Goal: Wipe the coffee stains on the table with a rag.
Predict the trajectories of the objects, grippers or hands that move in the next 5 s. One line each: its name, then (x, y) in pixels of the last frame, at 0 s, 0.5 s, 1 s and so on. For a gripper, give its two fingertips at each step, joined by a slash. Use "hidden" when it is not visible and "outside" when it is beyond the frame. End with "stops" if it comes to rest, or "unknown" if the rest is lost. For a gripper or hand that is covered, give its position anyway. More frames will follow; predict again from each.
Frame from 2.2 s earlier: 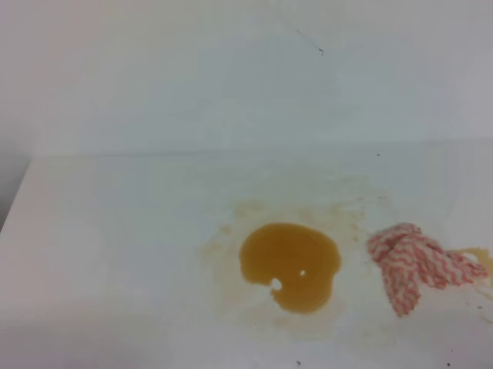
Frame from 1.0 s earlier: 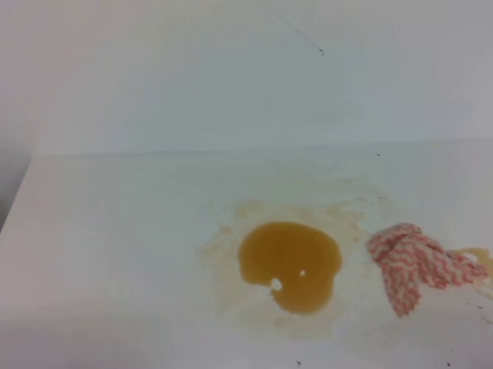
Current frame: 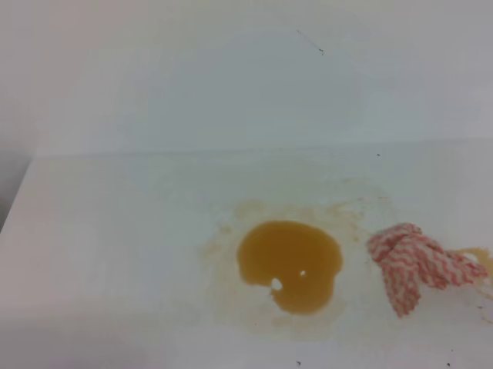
pink and white striped rag: (419, 265) (419, 265) (419, 265) (419, 265) (419, 265) (419, 265) (420, 267) (411, 272) (358, 282) (279, 292) (287, 287)
black robot gripper: outside outside outside outside outside outside (404, 255)/(390, 238) (388, 273)/(378, 259) (339, 286)/(333, 278) (267, 300)/(261, 292) (287, 300)/(282, 292)

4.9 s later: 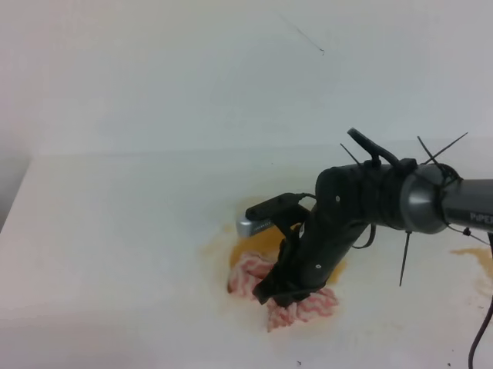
pink and white striped rag: (280, 291) (313, 271) (346, 251) (378, 231) (310, 241) (266, 245) (246, 280) (263, 264) (299, 251) (325, 261) (384, 249)
black robot gripper: (282, 305)/(277, 298) (309, 279)/(304, 272) (337, 253)/(331, 246) (364, 228)/(359, 220) (286, 240)/(282, 232) (240, 249)/(236, 241) (223, 291)/(219, 283) (260, 281)/(256, 274) (312, 263)/(306, 256) (343, 276)/(338, 268) (398, 255)/(393, 247)

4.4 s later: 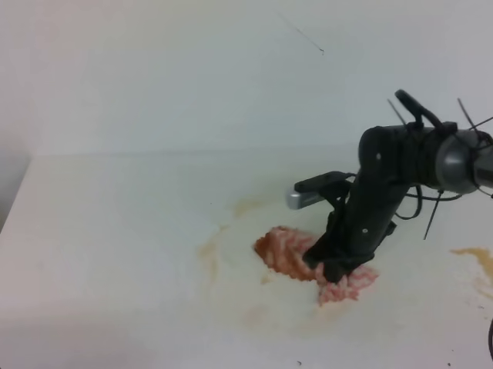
pink and white striped rag: (313, 264) (372, 251) (431, 239) (466, 252) (464, 257) (463, 258) (435, 257) (406, 261) (403, 272) stops
black robot gripper: (332, 281)/(327, 272) (387, 259)/(382, 251) (443, 238)/(438, 230) (479, 253)/(474, 244) (472, 255)/(467, 246) (471, 256)/(465, 247) (437, 246)/(432, 235) (441, 222)/(436, 209) (481, 178)/(473, 164) outside outside

